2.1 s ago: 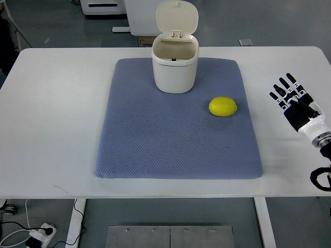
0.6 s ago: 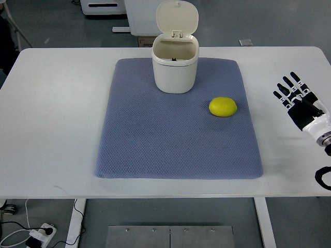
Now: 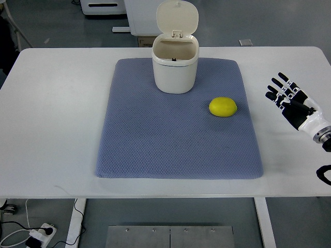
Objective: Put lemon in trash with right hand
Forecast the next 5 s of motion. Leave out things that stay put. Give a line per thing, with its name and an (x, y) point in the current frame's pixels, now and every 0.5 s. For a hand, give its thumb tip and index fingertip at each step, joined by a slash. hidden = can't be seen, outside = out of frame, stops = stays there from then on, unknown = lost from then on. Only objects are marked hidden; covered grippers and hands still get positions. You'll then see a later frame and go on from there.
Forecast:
black and white robot hand: (266, 95)/(279, 73) (244, 93)/(256, 67) (234, 94)/(246, 67) (235, 86)/(248, 65) (233, 89)/(245, 65) (230, 92)/(243, 66) (223, 99)/(233, 68) (222, 105)/(231, 69) (219, 111)/(227, 76) (215, 114)/(221, 79) (212, 117)/(217, 84)

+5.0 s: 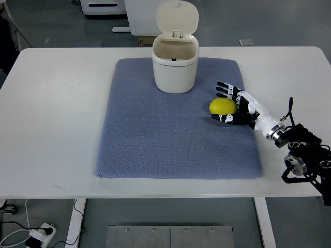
yellow lemon: (223, 107) (222, 111) (225, 103) (238, 62) (231, 35) (204, 27) (189, 30) (190, 33) (191, 36) (187, 44) hidden
black and white robot hand: (212, 116)/(218, 83) (210, 119)/(212, 96) (214, 108)/(213, 92) (226, 67)/(226, 51) (218, 40)/(218, 24) (190, 36)/(188, 19) (175, 38)/(173, 22) (176, 41)/(175, 26) (177, 42)/(176, 25) (174, 47)/(172, 20) (175, 55)/(176, 15)

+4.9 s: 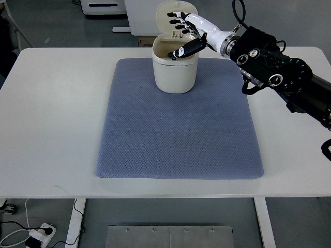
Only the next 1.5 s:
black and white robot hand: (168, 55)/(168, 14) (202, 57)/(209, 19) (236, 60)/(251, 24) (262, 61)/(284, 27)

